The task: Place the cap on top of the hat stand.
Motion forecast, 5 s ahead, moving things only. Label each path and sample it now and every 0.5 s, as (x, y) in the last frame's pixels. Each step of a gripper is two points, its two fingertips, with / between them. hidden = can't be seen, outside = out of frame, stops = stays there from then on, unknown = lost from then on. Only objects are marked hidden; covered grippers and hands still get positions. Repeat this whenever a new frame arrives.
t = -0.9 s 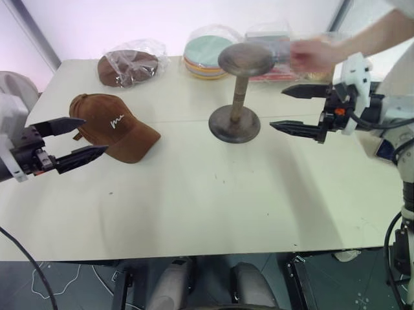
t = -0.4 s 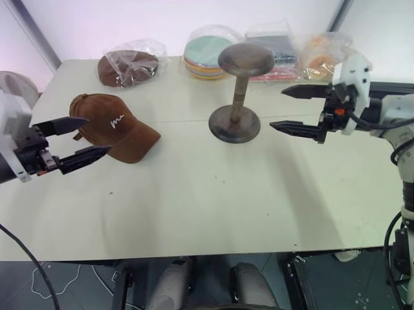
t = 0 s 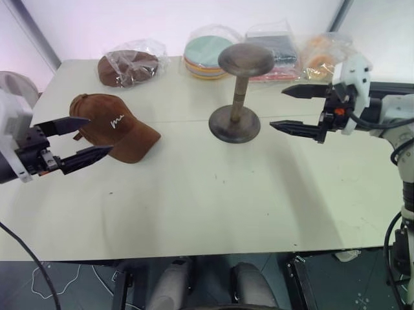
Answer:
brown baseball cap: (114, 127) (114, 127) (114, 127) (114, 127) (114, 127) (114, 127) (111, 127) (109, 120) (121, 68) (175, 15) (245, 23)
left gripper: (91, 120)/(114, 147) (95, 122)/(120, 151) (125, 133)/(151, 159) (138, 136)/(147, 165) (137, 135)/(138, 158) (129, 135)/(131, 153) (124, 141)/(125, 148) (119, 136)/(120, 139) (128, 91)/(130, 95) (174, 46)/(176, 51) (235, 57)/(235, 62)
right gripper: (281, 92)/(269, 123) (281, 92)/(270, 123) (276, 98)/(265, 129) (272, 100)/(262, 131) (270, 98)/(260, 131) (269, 96)/(259, 129) (270, 97)/(259, 129) (270, 96)/(260, 129) (275, 93)/(264, 126) (293, 84)/(279, 117) (323, 91)/(303, 120)

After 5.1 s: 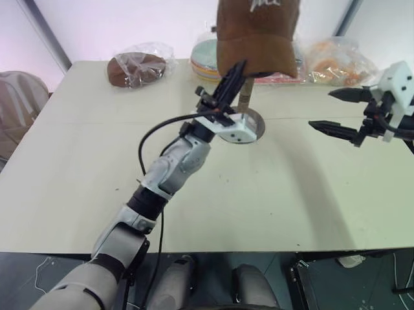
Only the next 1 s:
brown baseball cap: (257, 27) (250, 77) (249, 90)
left gripper: (245, 61)/(246, 66) (237, 107)/(237, 112) (235, 132)/(240, 144)

